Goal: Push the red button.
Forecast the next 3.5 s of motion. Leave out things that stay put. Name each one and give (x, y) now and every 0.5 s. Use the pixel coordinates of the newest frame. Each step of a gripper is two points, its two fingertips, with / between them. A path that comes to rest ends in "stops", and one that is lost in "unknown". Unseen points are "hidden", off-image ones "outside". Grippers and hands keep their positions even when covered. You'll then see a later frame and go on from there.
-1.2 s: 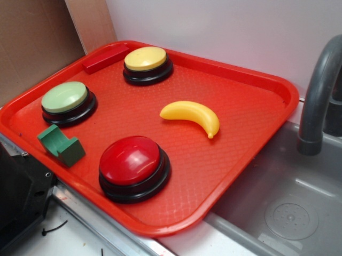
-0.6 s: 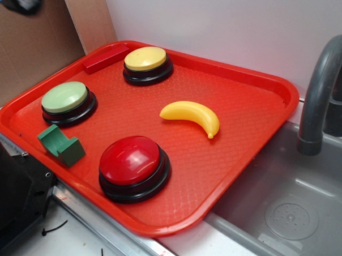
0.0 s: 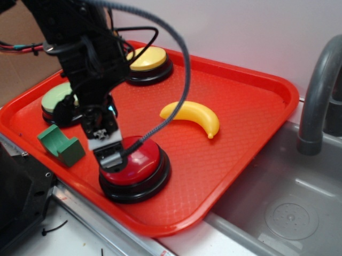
robot's right gripper: (117, 123)/(124, 159) (133, 143)/(138, 176) (138, 142)/(143, 176) (131, 117)/(135, 152) (125, 105)/(130, 139) (121, 100)/(126, 134) (117, 92)/(122, 125) (109, 83)/(114, 117)

